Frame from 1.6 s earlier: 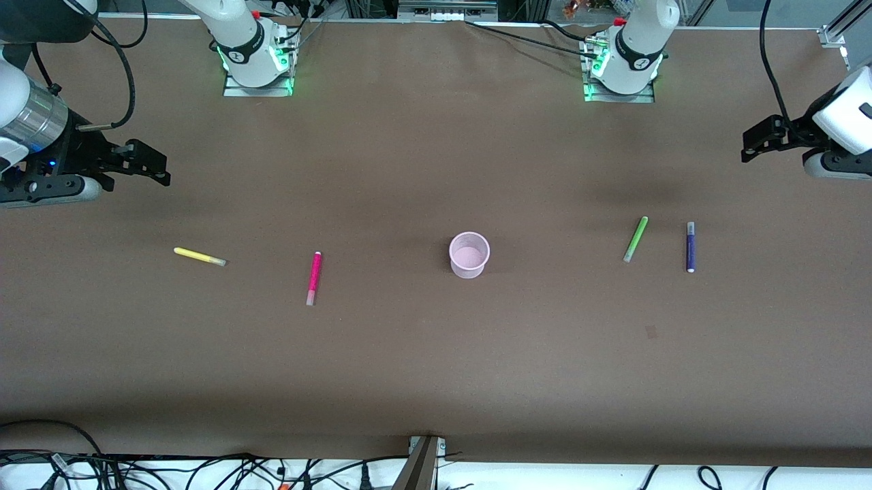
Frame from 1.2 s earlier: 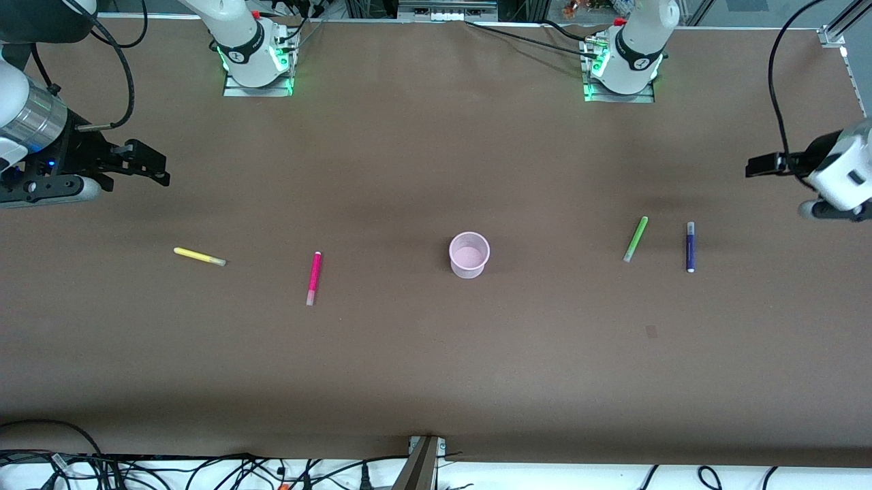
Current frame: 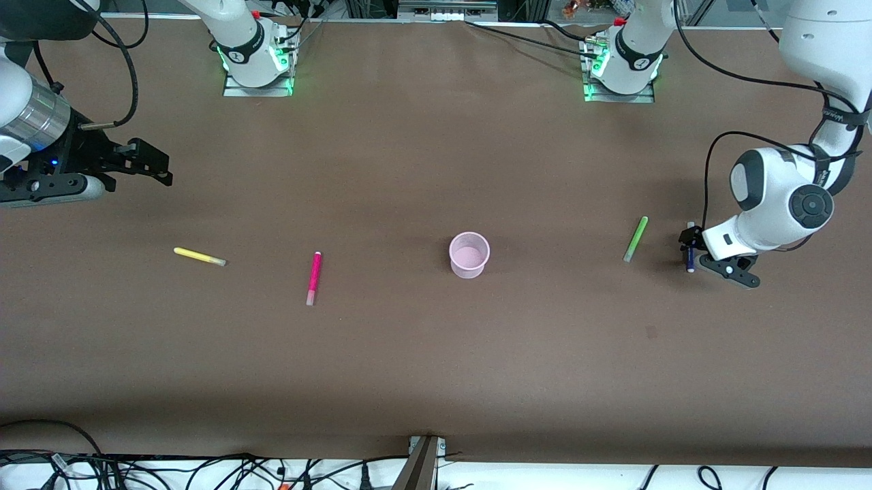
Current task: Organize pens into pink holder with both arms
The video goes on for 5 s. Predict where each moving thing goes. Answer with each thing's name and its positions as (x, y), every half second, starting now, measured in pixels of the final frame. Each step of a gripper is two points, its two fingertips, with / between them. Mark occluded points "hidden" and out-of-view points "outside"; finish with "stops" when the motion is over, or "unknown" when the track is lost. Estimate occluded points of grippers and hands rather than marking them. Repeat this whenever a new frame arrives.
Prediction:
purple pen: (691, 246) (691, 246) (692, 246) (674, 247) (613, 248) (551, 250) (476, 263) (449, 251) (461, 255) stops
robot's left gripper: (683, 248)/(718, 264) (680, 257)/(711, 273) (687, 263)/(697, 269) (691, 259)/(698, 262) (659, 249)/(664, 255) (542, 248)/(546, 255) (457, 266)/(461, 273) (425, 251)/(428, 259) (431, 247)/(435, 258) (432, 229)/(447, 267) (487, 191)/(506, 231)
robot's right gripper: (117, 187)/(169, 182) (142, 209)/(191, 204) (171, 227)/(215, 222) (181, 226)/(226, 222) (206, 221)/(250, 223) (255, 243)/(292, 248) (286, 251)/(320, 256) (297, 247)/(325, 253) (303, 247)/(324, 251) stops

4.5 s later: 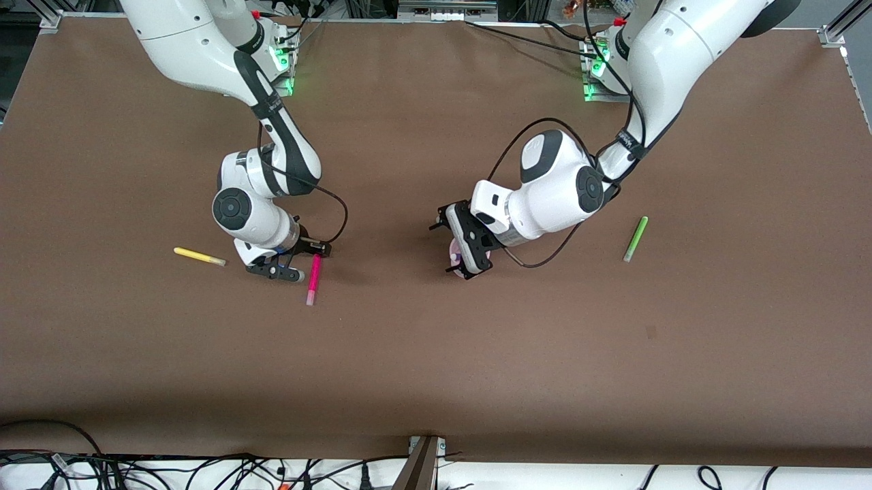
pink pen: (313, 278) (313, 278) (313, 278) (311, 279) (326, 278) (363, 268) (415, 242) (459, 233) (470, 236) (475, 239) (474, 244)
robot's left gripper: (432, 229)/(447, 267) (487, 191)/(507, 230) (584, 161)/(623, 193) (705, 172)/(763, 188) (747, 170)/(806, 177) (741, 178)/(797, 181) (741, 178)/(797, 180) (739, 177)/(795, 179) stops
robot's right gripper: (303, 249)/(324, 253) (305, 251)/(325, 255) (311, 254)/(319, 256) (314, 254)/(320, 256) (333, 247)/(339, 249) (379, 234)/(384, 238) (436, 213)/(439, 219) (486, 215)/(487, 223) (498, 220)/(498, 228) (505, 223)/(505, 231) (504, 229)/(504, 237)

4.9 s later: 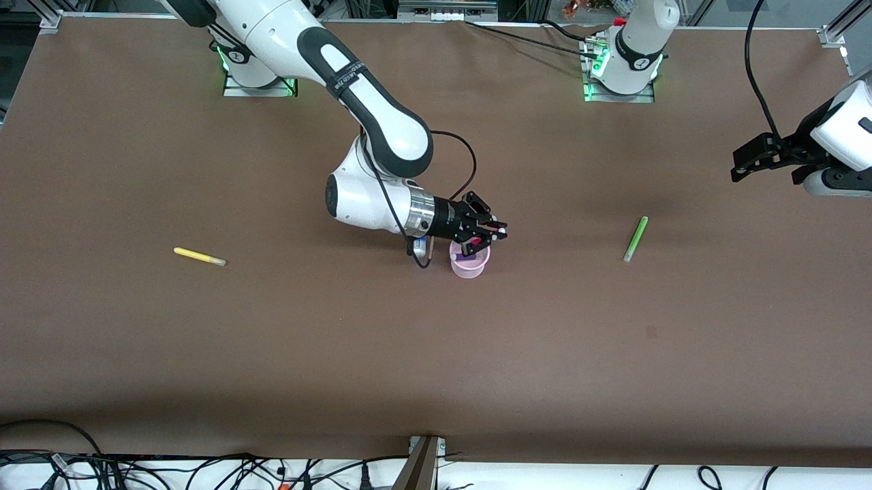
robot's right gripper: (504, 228)/(504, 235) (502, 231)/(502, 239) (498, 228)/(500, 249) (492, 228)/(497, 256) (458, 216)/(476, 249) (387, 222)/(410, 251) (320, 204)/(350, 226) (261, 179)/(297, 193) (197, 159)/(240, 161) (139, 164)/(186, 163) (132, 165)/(182, 163)

